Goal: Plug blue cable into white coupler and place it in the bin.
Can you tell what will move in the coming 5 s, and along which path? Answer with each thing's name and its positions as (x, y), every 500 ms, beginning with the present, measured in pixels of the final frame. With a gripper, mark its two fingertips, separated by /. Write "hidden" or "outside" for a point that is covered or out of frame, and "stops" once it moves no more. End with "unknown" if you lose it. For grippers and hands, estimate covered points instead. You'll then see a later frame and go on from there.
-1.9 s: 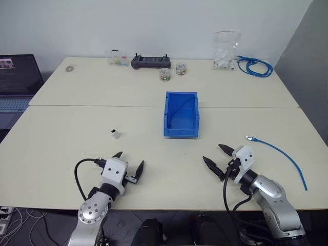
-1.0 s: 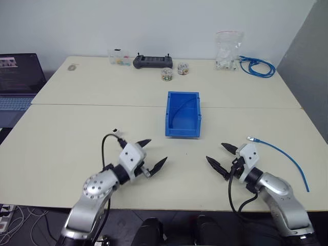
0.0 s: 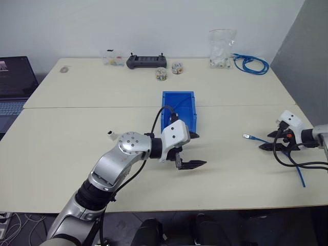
short blue ethernet cable: (282, 153) (277, 153) (254, 159) (217, 159) (195, 159) (195, 159) (202, 156) (220, 149) (232, 138) (238, 134) (241, 133)
left gripper: (200, 136)/(207, 162) (193, 140)/(201, 165) (169, 150)/(177, 173) (148, 151)/(157, 172) (140, 151)/(149, 169) (152, 152)/(156, 167) (163, 155)/(165, 164) (177, 153)/(179, 158) (181, 153)/(183, 158) (183, 154)/(186, 159) (185, 154)/(187, 158)
right gripper: (267, 135)/(258, 147) (258, 142)/(255, 147) (231, 148)/(231, 152) (194, 148)/(195, 156) (177, 145)/(177, 160) (192, 152)/(190, 169) (196, 157)/(193, 174) (194, 162)/(190, 178) (192, 152)/(187, 165) (188, 147)/(185, 155) (185, 148)/(184, 152)

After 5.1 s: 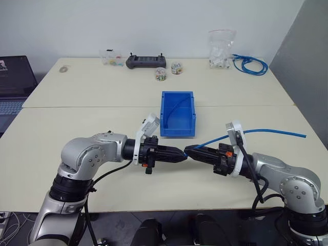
short blue ethernet cable: (241, 132) (239, 132) (242, 131) (238, 130) (237, 130) (237, 130) (237, 130) (236, 132) (235, 133) (228, 135) (225, 136)
white coupler: hidden hidden (114, 134) (114, 134) hidden hidden hidden hidden (183, 165) stops
left gripper: (186, 154)/(188, 158) (180, 153)/(183, 165) (143, 146)/(159, 156) (111, 144)/(134, 143) (106, 136)/(128, 131) (109, 135)/(124, 131) (118, 138)/(125, 137) (148, 150)/(152, 153) (178, 161)/(180, 169) (183, 164)/(186, 172) (183, 164)/(186, 173)
right gripper: (185, 148)/(184, 152) (187, 146)/(186, 149) (194, 141)/(193, 144) (191, 142)/(189, 145) (190, 142)/(188, 145) (190, 141)/(188, 145) (189, 142)/(188, 145) (189, 145)/(187, 149) (188, 148)/(186, 152) (184, 152)/(183, 158) (184, 155)/(183, 161)

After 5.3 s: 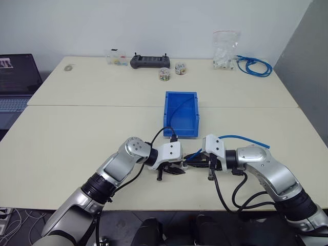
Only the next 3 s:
short blue ethernet cable: (222, 137) (216, 135) (211, 135) (224, 121) (222, 120) (214, 123) (206, 128)
white coupler: (183, 166) (182, 166) (181, 168) (182, 155) (179, 144) (176, 133) (173, 126)
left gripper: (183, 165)/(186, 173) (183, 165)/(185, 173) (181, 167)/(184, 175) (167, 151)/(172, 168) (155, 135)/(163, 154) (144, 119)/(155, 139) (135, 112)/(148, 131)
right gripper: (184, 157)/(183, 162) (183, 158)/(181, 163) (181, 159)/(180, 165) (183, 143)/(181, 149) (200, 134)/(198, 144) (221, 127)/(218, 143) (239, 127)/(235, 146)

